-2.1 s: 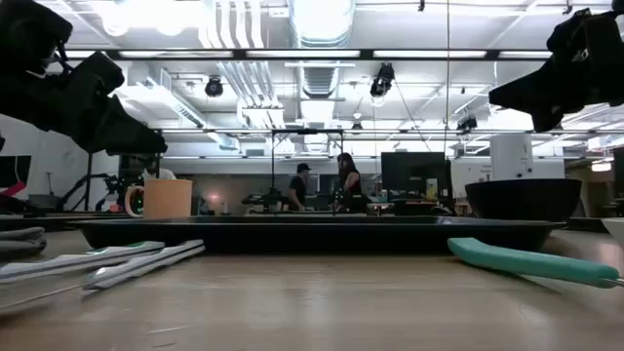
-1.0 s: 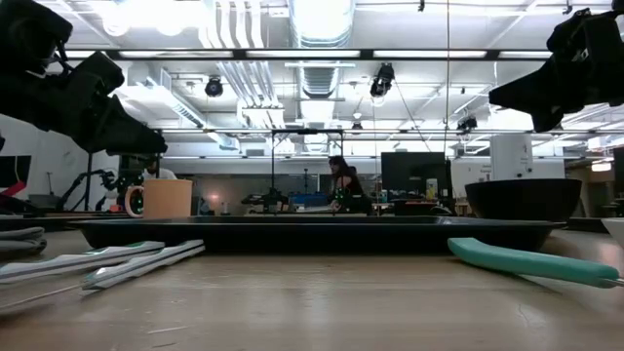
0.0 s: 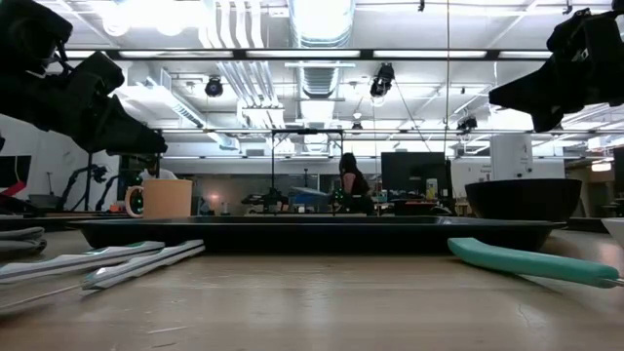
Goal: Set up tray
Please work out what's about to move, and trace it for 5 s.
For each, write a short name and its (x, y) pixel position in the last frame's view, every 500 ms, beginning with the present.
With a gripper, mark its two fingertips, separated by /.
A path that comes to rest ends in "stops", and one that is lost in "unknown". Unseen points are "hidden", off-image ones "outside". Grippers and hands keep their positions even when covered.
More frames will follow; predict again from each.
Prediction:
peach mug: (163, 203) (163, 203) (163, 203) (163, 203) (163, 203) (163, 203) (161, 200) (155, 191) (182, 161) (219, 167) (209, 196)
robot's left gripper: (160, 153)/(160, 151) (161, 152)/(161, 149) (164, 146)/(164, 142) (157, 133)/(159, 131) (157, 90)/(166, 91) (171, 134)/(175, 133) (160, 176)/(164, 177) (156, 186)/(156, 186) (193, 134)/(193, 133) (227, 148)/(227, 148) (211, 182)/(211, 182)
robot's right gripper: (488, 98)/(487, 101) (488, 98)/(487, 101) (488, 98)/(487, 100) (488, 98)/(487, 100) (487, 97)/(486, 100) (488, 99)/(487, 101) (490, 96)/(489, 99) (494, 92)/(491, 95) (494, 92)/(492, 96) (494, 92)/(492, 95) (500, 88)/(497, 92)

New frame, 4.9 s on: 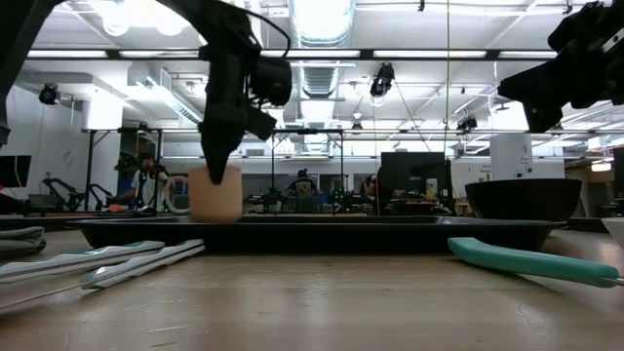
white plate: (618, 232) (618, 232) (618, 232) (618, 232) (618, 232) (618, 232) (618, 232) (618, 232) (610, 240) (605, 196) (584, 142)
teal-handled spoon: (552, 267) (552, 267) (552, 267) (552, 267) (552, 267) (552, 267) (552, 267) (552, 267) (503, 284) (470, 294) (470, 294)
robot's left gripper: (212, 175)/(212, 175) (223, 173)/(223, 173) (235, 62)/(235, 56) (198, 39)/(196, 31) (200, 63)/(198, 55) (200, 67)/(198, 60) (200, 67)/(198, 60) (200, 68)/(198, 61) (200, 68)/(198, 61) (199, 71)/(197, 64) (201, 79)/(199, 72)
robot's right gripper: (499, 89)/(496, 92) (506, 84)/(502, 88) (515, 108)/(508, 119) (538, 24)/(527, 59) outside outside outside outside outside outside outside

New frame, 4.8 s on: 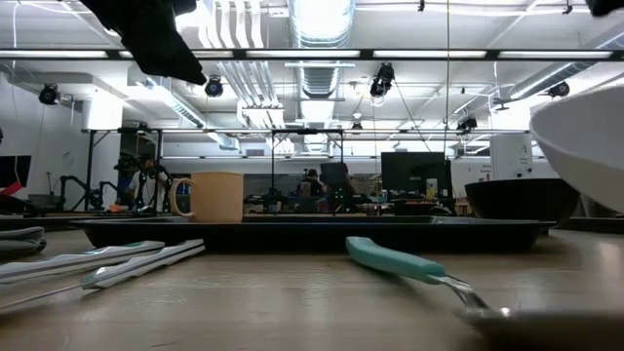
white plate: (606, 146) (551, 134) (495, 123) (434, 123) (353, 165) (319, 193) (317, 207) (315, 213) (313, 220) stops
robot's left gripper: (199, 77)/(197, 70) (209, 68)/(208, 61) (211, 67)/(209, 60) (211, 68)/(209, 61) (210, 69)/(209, 62) (210, 70)/(208, 64) (209, 74)/(207, 67) (213, 69)/(211, 62) stops
robot's right gripper: outside (572, 27)/(572, 27) (454, 59)/(454, 59) (423, 87)/(423, 87) (362, 127)/(362, 127) (338, 166)/(338, 166) (331, 198)/(331, 198) (331, 218)/(331, 218) (332, 170)/(335, 175) (458, 113)/(462, 117) (527, 136)/(533, 141)

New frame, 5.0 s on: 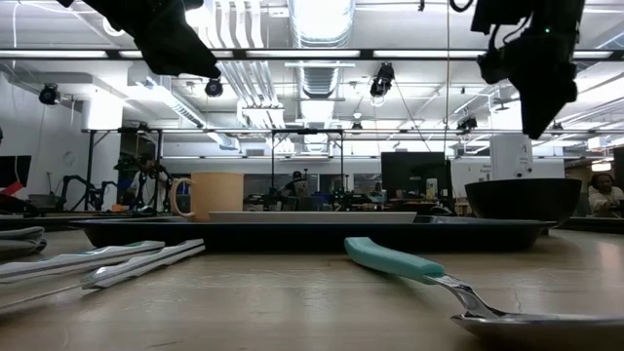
black bowl: (524, 204) (524, 204) (524, 204) (524, 204) (528, 201) (504, 147) (432, 89) (356, 98) (336, 139) (316, 181) (311, 191)
robot's left gripper: (213, 70)/(212, 63) (213, 71)/(212, 63) (211, 75)/(210, 68) (209, 83)/(207, 76) stops
robot's right gripper: (527, 136)/(533, 141) (540, 157)/(553, 156) (548, 182)/(563, 181) (554, 199)/(572, 199) (562, 202)/(562, 202) (543, 138)/(544, 138) (440, 108)/(440, 108) (355, 150)/(355, 151) (322, 174)/(322, 174) (323, 185)/(323, 185) (318, 193)/(319, 193)

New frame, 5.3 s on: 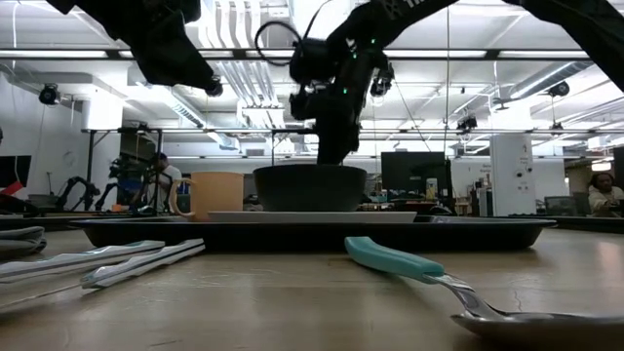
robot's left gripper: (209, 83)/(208, 76) (197, 77)/(196, 69) (76, 108)/(72, 101) (12, 167)/outside outside outside outside outside outside outside outside
robot's right gripper: (318, 175)/(320, 176) (362, 88)/(364, 94) outside/(428, 3) (464, 1)/(455, 14) (461, 4)/(450, 15) (462, 4)/(450, 14) (463, 4)/(451, 14) (463, 4)/(451, 15) (463, 3)/(451, 15) (468, 6)/(456, 17) (468, 5)/(457, 17)

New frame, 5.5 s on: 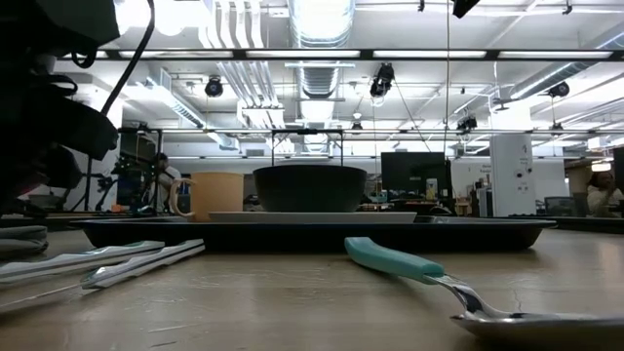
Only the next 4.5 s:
folded grey napkin: (19, 242) (90, 189) (161, 136) (231, 94) (297, 94) (358, 94) (355, 96) (354, 96) (363, 95) (375, 92)
robot's left gripper: outside (11, 119)/(11, 118) outside outside (300, 30)/(300, 30) (318, 9)/(318, 9) (316, 17)/(316, 17) (318, 16)/(318, 16) (318, 16)/(318, 16) outside
robot's right gripper: (468, 5)/(457, 17) (468, 3)/(458, 15) outside outside outside outside outside/(340, 11) (332, 2)/(332, 18) (342, 20)/(342, 21) outside

